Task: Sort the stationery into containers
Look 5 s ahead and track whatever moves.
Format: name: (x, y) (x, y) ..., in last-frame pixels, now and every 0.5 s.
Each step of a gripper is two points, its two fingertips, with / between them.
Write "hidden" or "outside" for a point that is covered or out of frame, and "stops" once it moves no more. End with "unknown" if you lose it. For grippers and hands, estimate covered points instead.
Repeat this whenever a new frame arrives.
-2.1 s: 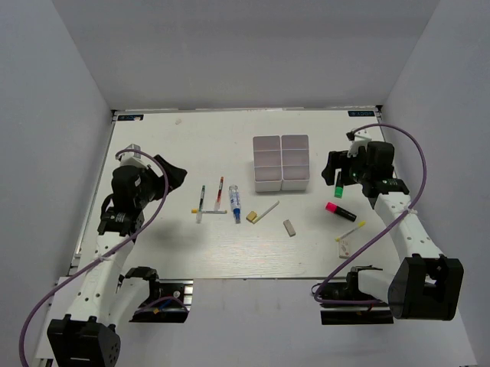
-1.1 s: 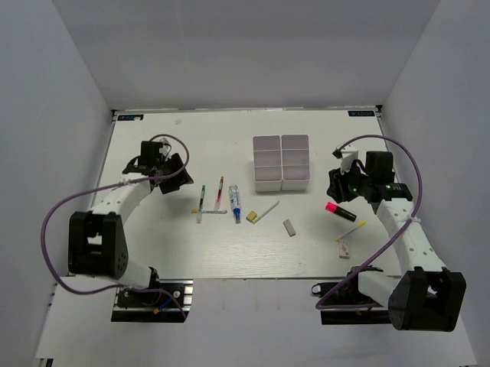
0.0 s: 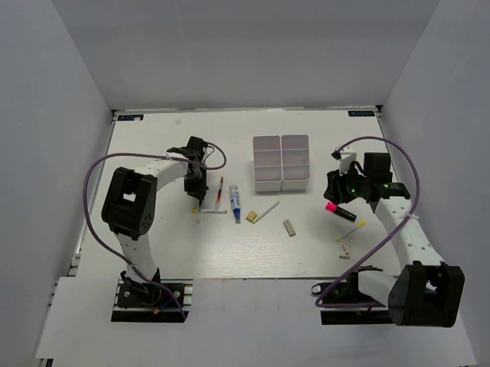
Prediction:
green pen: (201, 204) (214, 165) (253, 126) (275, 126) (276, 127) hidden (275, 148) hidden (275, 148) stops
robot's left gripper: (200, 198)/(203, 198) (212, 157)/(214, 157) (255, 116)/(256, 116) (277, 119)/(278, 119) (273, 119)/(275, 120) (261, 127)/(278, 134) (200, 150)/(225, 151) (184, 215)/(205, 203) (182, 227)/(201, 210) (183, 231)/(202, 214) (184, 231)/(203, 214)
robot's right gripper: (325, 195)/(334, 190) (324, 195)/(326, 193) (322, 195)/(324, 194) (322, 195)/(324, 194) (320, 197)/(323, 195) (312, 196)/(319, 189) (269, 186)/(273, 181) (216, 187)/(224, 181) (212, 186)/(220, 182) (215, 186)/(224, 182) (220, 187)/(223, 185)

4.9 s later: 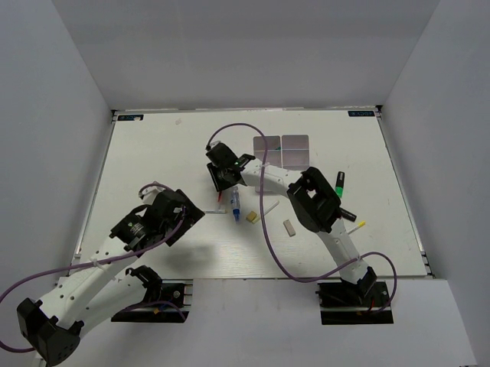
red pen: (220, 193) (220, 198) (221, 166) (237, 152) (254, 139) (261, 144) (274, 147) stops
robot's left gripper: (184, 231)/(202, 214) (189, 235)/(206, 217) (199, 235)/(213, 216) (202, 233)/(217, 214) (202, 235)/(216, 216) (202, 236)/(217, 216) (209, 228)/(221, 211) (208, 220)/(217, 206) (202, 220)/(210, 208) (202, 218)/(208, 208) (205, 213)/(206, 212)
robot's right gripper: (218, 188)/(224, 185) (215, 194)/(216, 193) (213, 157)/(214, 157) (242, 129)/(242, 129) (253, 129)/(253, 128) (259, 132)/(261, 124) (276, 130)/(277, 128) (296, 159)/(304, 147) (299, 184)/(308, 171) (299, 188)/(308, 174) (301, 190)/(309, 179)

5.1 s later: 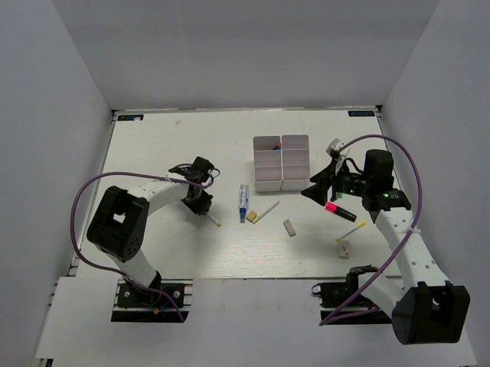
white marker with orange cap: (207, 215) (232, 162) (263, 134) (274, 148) (275, 164) stops
robot's left gripper: (205, 212)/(206, 211) (231, 145)/(233, 145) (263, 130)/(265, 130) (269, 140)/(277, 142) (263, 139)/(277, 145) (243, 173)/(262, 184) (236, 192)/(255, 203) (236, 194)/(255, 204) (235, 196)/(254, 205) stops
robot's right gripper: (301, 191)/(310, 179) (318, 180)/(318, 180) (329, 178)/(329, 178) (325, 182)/(339, 177) (328, 189)/(335, 185) (335, 220)/(337, 215) (355, 227)/(354, 219) (356, 232)/(354, 224) (351, 237)/(349, 229) (344, 235)/(341, 225) (339, 234)/(337, 229)

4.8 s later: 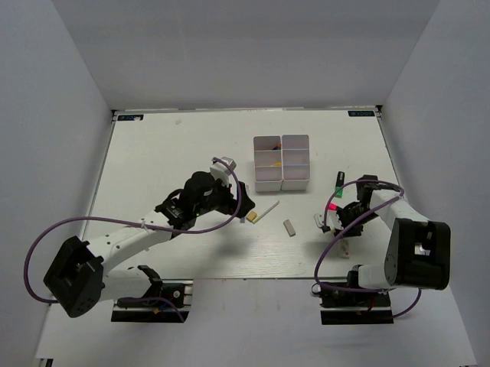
white marker with yellow cap: (351, 231) (346, 223) (316, 168) (286, 156) (263, 146) (263, 164) (262, 166) (262, 166) (262, 166) hidden hidden
white marker with pale yellow cap: (266, 213) (266, 213) (266, 213) (266, 213) (266, 213) (266, 213) (266, 213) (269, 215) (273, 220) hidden hidden
robot's left gripper: (234, 196)/(254, 204) (235, 200)/(255, 207) (245, 196)/(264, 208) (248, 200)/(266, 214) (249, 202)/(267, 216) (255, 201)/(272, 215) (268, 201)/(276, 208) (276, 211)/(277, 212) (280, 205)/(280, 205) (275, 152)/(275, 153) (274, 134)/(274, 135)
robot's right gripper: (340, 236)/(337, 226) (337, 231)/(337, 231) (306, 164)/(306, 164) (264, 136)/(264, 136) (258, 135)/(258, 135) (259, 146)/(259, 140) (291, 140)/(294, 134) (303, 162)/(308, 154) (314, 171)/(326, 160) (324, 177)/(324, 177) (321, 184)/(321, 183)

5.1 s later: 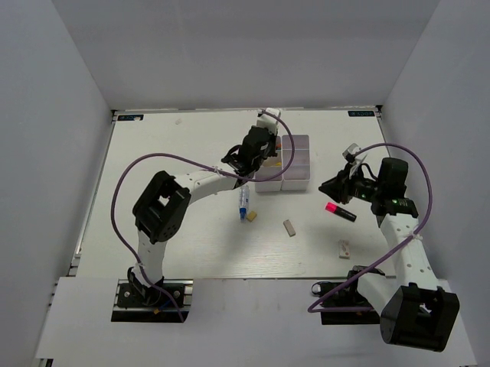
green and black highlighter: (339, 184) (339, 184) (339, 184) (339, 184) (339, 184) (339, 184) (340, 185) (339, 177) (323, 131) (297, 129) (294, 131)
robot's left gripper: (273, 136)/(274, 136) (271, 143)/(272, 143) (263, 148)/(276, 153) (256, 134)/(277, 142) (227, 181)/(250, 185) (215, 206)/(238, 204) (213, 210)/(235, 208) (216, 209)/(238, 207) (222, 208)/(244, 208) (220, 212)/(241, 211) (220, 212)/(241, 212)
robot's right gripper: (319, 186)/(322, 184) (318, 191)/(321, 188) (315, 195)/(324, 186) (321, 192)/(332, 187) (335, 177)/(352, 177) (337, 175)/(352, 175) (336, 179)/(347, 179) (336, 176)/(342, 176) (311, 124)/(316, 122) (291, 122)/(294, 118) (289, 125)/(292, 122)

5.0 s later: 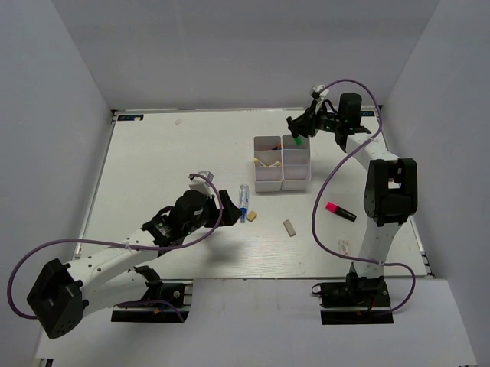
green and black highlighter: (294, 131) (295, 133) hidden hidden (297, 148) stops
pink and black highlighter: (341, 212) (341, 212) (341, 212) (341, 212) (341, 212) (341, 212) (340, 212) (337, 207) (317, 172) (298, 142) (288, 132)
robot's right gripper: (289, 125)/(292, 122) (289, 129)/(292, 124) (288, 138)/(294, 128) (296, 133)/(308, 115) (326, 189)/(330, 182) (331, 215)/(339, 200) (334, 215)/(341, 202) (334, 215)/(336, 210) (318, 166)/(319, 159) (286, 131)/(287, 125) (283, 131)/(284, 125)

